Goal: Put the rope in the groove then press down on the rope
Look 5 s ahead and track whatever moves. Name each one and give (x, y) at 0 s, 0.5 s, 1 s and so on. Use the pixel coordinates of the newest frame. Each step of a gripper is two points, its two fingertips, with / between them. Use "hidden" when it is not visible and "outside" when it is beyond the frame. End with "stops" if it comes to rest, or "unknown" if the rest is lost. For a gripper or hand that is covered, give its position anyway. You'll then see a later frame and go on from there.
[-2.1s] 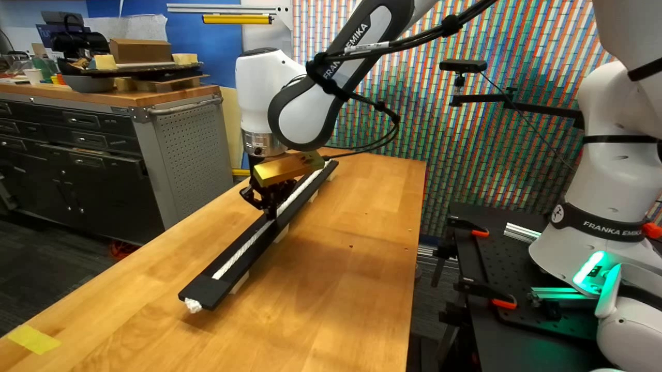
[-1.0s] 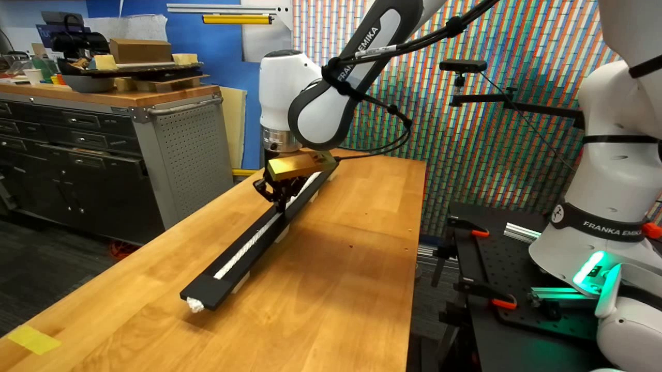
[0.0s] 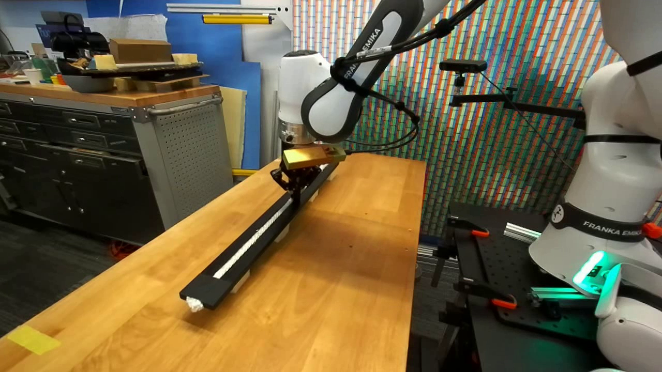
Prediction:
gripper: (297, 199)/(294, 200) (299, 197)/(297, 198) (302, 195)/(299, 195) (296, 192)/(294, 193) (301, 189)/(292, 194) (304, 179)/(283, 194) (291, 188)/(280, 197) (280, 190)/(278, 191) (287, 197)/(285, 199) (290, 193)/(288, 195) (294, 193)/(292, 195)

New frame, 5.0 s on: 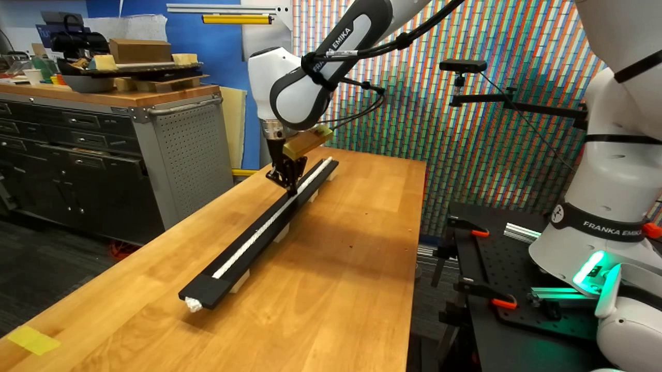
gripper: (294, 193)/(292, 195) (295, 193)/(292, 194) (297, 191)/(294, 193) (300, 189)/(297, 190) (301, 190)/(299, 191) (304, 187)/(302, 189) (306, 184)/(304, 185) (307, 182)/(305, 183) (310, 180)/(308, 181) (313, 177)/(311, 178) (317, 175)/(315, 176)

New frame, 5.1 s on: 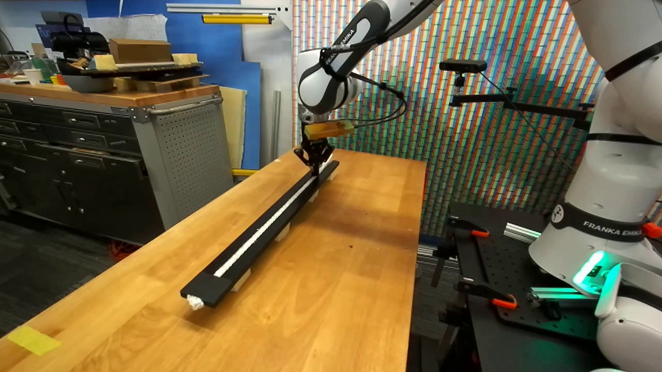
gripper: (317, 175)/(315, 175) (322, 172)/(320, 172) (326, 169)/(324, 170) (320, 166)/(318, 166) (320, 160)/(318, 161) (323, 163)/(321, 164) (324, 167)/(321, 167) (324, 166)/(322, 166) (325, 164)/(323, 164) (324, 164)/(322, 164) (316, 168)/(313, 169)

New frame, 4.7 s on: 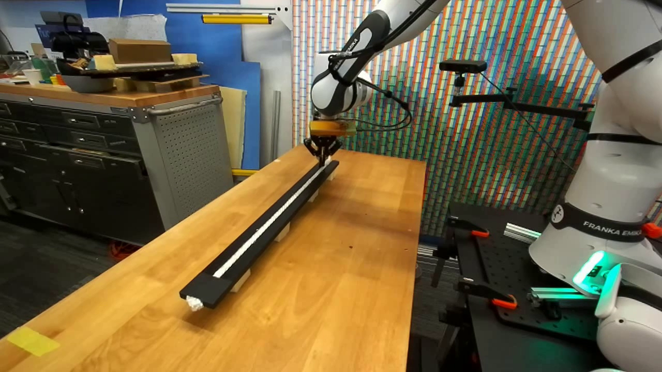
gripper: (323, 165)/(320, 165) (314, 167)/(306, 170) (311, 176)/(289, 189) (313, 189)/(290, 205) (316, 183)/(294, 200) (324, 158)/(304, 172) (323, 149)/(312, 157) (320, 157)/(319, 158) (325, 157)/(323, 159) stops

